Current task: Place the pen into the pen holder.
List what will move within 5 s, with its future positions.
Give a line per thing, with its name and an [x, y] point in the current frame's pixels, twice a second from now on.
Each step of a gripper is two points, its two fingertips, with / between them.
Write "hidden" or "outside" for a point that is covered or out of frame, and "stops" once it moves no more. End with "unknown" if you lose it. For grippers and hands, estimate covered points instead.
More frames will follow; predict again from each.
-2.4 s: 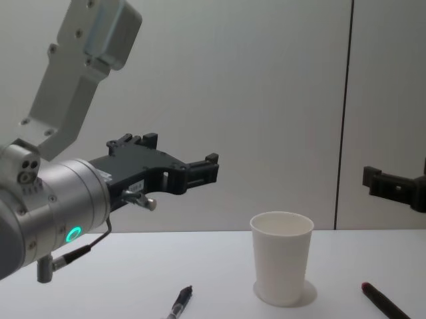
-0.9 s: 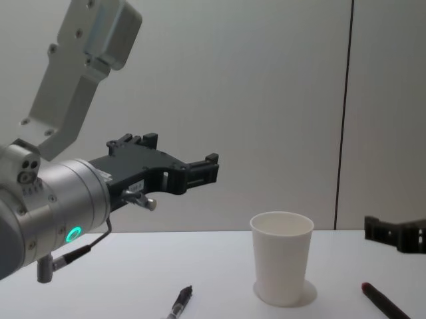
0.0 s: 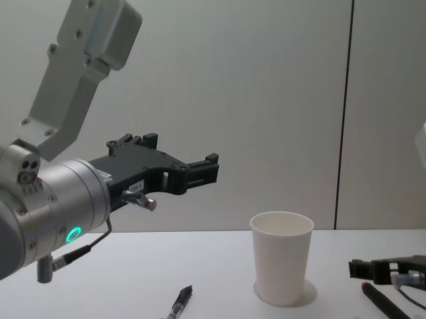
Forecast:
black marker with red ends: [392, 312] [392, 312] [392, 312] [390, 316] [390, 313] [381, 279] [371, 234] [358, 183] [339, 154] [316, 153] [292, 161]
right gripper: [354, 269]/[418, 263] [357, 286]/[417, 280] [361, 303]/[416, 298] [373, 308]/[395, 305] [374, 304]/[389, 302] [367, 270]/[382, 267] [358, 225]/[373, 221] [346, 174]/[362, 169] [328, 144]/[344, 139] [305, 142]/[320, 138] [282, 152]/[296, 148]

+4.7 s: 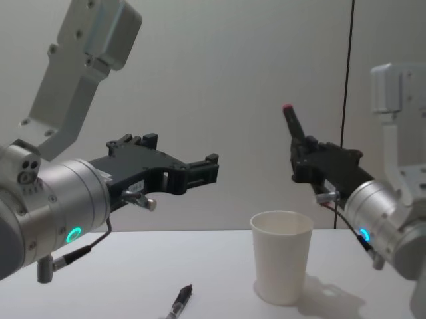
black marker with red ends: [306, 156] [283, 165] [273, 226] [272, 243] stops
right gripper: [296, 146]/[310, 142] [272, 156]/[286, 152] [255, 162]/[283, 156] [244, 164]/[289, 154] [247, 156]/[294, 148] [250, 148]/[300, 141] [270, 142]/[324, 138] [312, 154]/[372, 151] [346, 169]/[409, 166] [367, 185]/[420, 182] [382, 196]/[425, 193]

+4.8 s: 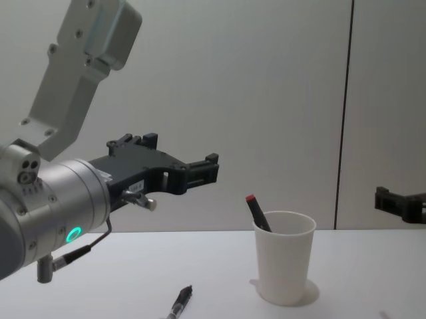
black and clear ballpoint pen: [173, 316] [173, 316] [173, 316] [173, 316] [173, 316] [173, 316] [173, 316] [173, 316] [173, 317] [172, 318] [171, 268]
left gripper: [152, 138]/[213, 159] [147, 143]/[209, 164] [139, 163]/[198, 179] [135, 213]/[192, 223] [135, 257]/[191, 266] [138, 288]/[194, 298] [138, 306]/[192, 313] [143, 314]/[186, 318] [150, 317]/[177, 318] [158, 318]/[168, 318] [157, 271]/[167, 273]
right gripper: [380, 194]/[425, 191] [385, 199]/[425, 196] [387, 202]/[425, 199] stops

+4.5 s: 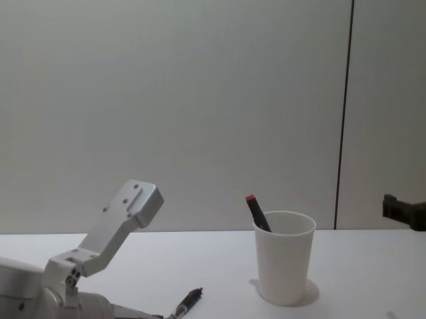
black and clear ballpoint pen: [172, 318] [171, 268] [169, 219] [180, 170] [217, 132] [259, 118] [290, 109] [296, 108] stops
left gripper: [158, 318]/[168, 318] [157, 271]/[167, 273] [155, 223]/[166, 226] [166, 175]/[177, 180] [200, 138]/[212, 144] [240, 127]/[251, 135] [268, 120]/[279, 128] [273, 119]/[285, 128] stops
right gripper: [387, 202]/[425, 199] [387, 202]/[425, 199] [387, 202]/[425, 199] [387, 202]/[425, 199] [387, 202]/[425, 199] [386, 201]/[425, 198] [378, 198]/[425, 197] [350, 182]/[406, 181] [324, 148]/[378, 162] [317, 111]/[362, 134] [309, 92]/[350, 124]

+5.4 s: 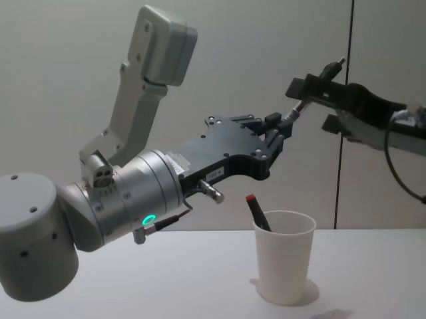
black and clear ballpoint pen: [298, 108] [298, 108] [298, 108] [299, 107] [301, 104] [303, 101] [309, 100] [320, 102] [332, 104] [339, 123] [326, 180]
left gripper: [276, 119]/[287, 128] [276, 119]/[287, 128] [276, 119]/[287, 128] [275, 119]/[288, 128] [273, 117]/[291, 129] [271, 116]/[295, 130] [268, 114]/[299, 132] [263, 111]/[304, 136] [259, 109]/[309, 140] stops
right gripper: [292, 88]/[329, 124] [296, 81]/[327, 112] [299, 74]/[324, 100] [303, 68]/[322, 90] [308, 68]/[323, 85] [313, 68]/[323, 81] [320, 69]/[327, 79] [331, 71]/[337, 80] [341, 73]/[346, 81] [345, 94]/[351, 100] [332, 116]/[343, 124]

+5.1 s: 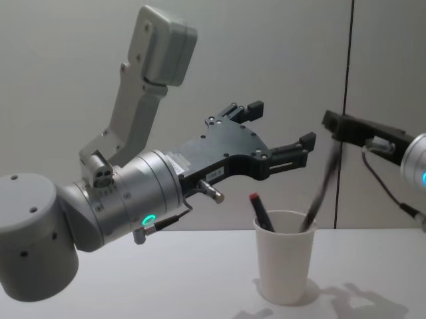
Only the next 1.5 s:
black and clear ballpoint pen: [322, 193] [311, 212] [300, 232] [290, 251]
right gripper: [328, 120]/[341, 129] [317, 124]/[343, 132] [306, 128]/[344, 136] [295, 132]/[346, 140]

